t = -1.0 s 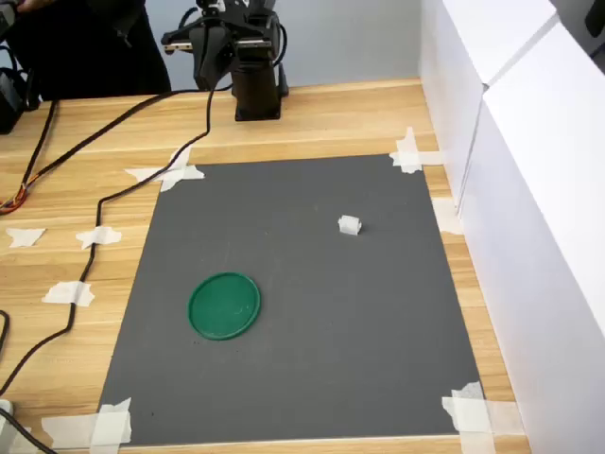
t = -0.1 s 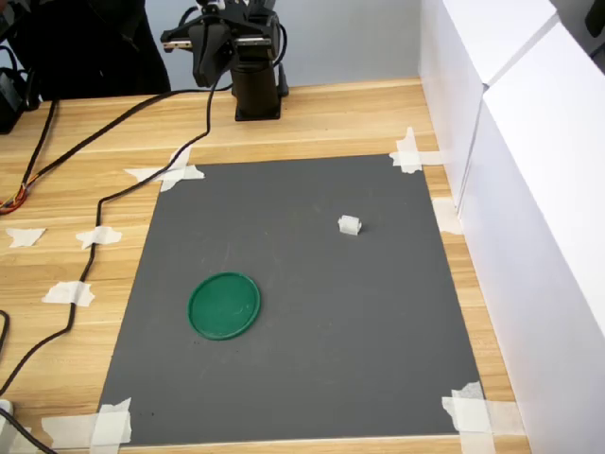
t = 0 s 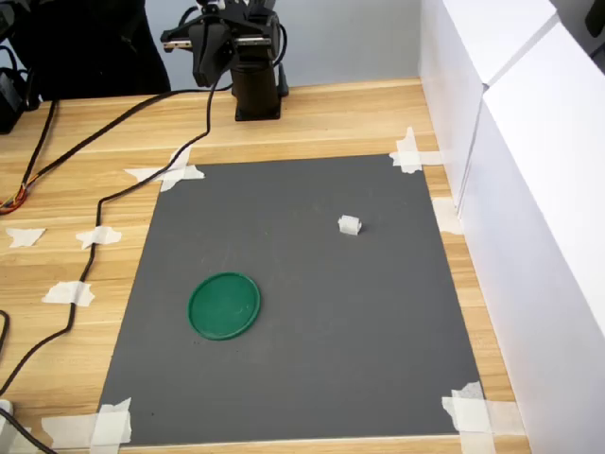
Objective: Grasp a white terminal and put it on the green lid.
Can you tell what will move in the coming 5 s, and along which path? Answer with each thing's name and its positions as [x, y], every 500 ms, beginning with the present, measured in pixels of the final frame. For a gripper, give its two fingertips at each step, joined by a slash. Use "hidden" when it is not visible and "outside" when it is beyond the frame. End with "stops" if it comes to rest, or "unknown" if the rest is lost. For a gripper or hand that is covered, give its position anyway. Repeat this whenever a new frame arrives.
white terminal: [350, 225] [350, 225] [350, 225] [350, 225] [350, 225] [350, 225] [350, 225] [352, 225] [356, 224] [322, 220] [236, 260]
gripper: [204, 81]/[204, 81] [200, 89]/[200, 89] [188, 125]/[188, 125] [216, 166]/[216, 166] [314, 168]/[314, 168] [351, 171]/[329, 204] [358, 197]/[334, 235] [356, 207]/[335, 242] [359, 221]/[355, 228] [335, 215]/[330, 220] [228, 252]/[220, 257]

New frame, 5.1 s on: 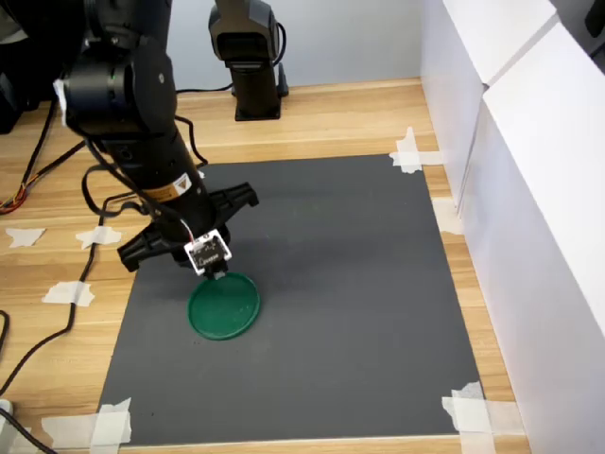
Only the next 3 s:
white terminal: [216, 270] hidden hidden [218, 299] stops
gripper: [220, 266]/[213, 270] [224, 300]/[216, 304] [243, 290]/[202, 315] [186, 252]/[175, 255] [174, 126]/[174, 126] [211, 118]/[211, 118] [214, 94]/[214, 94]

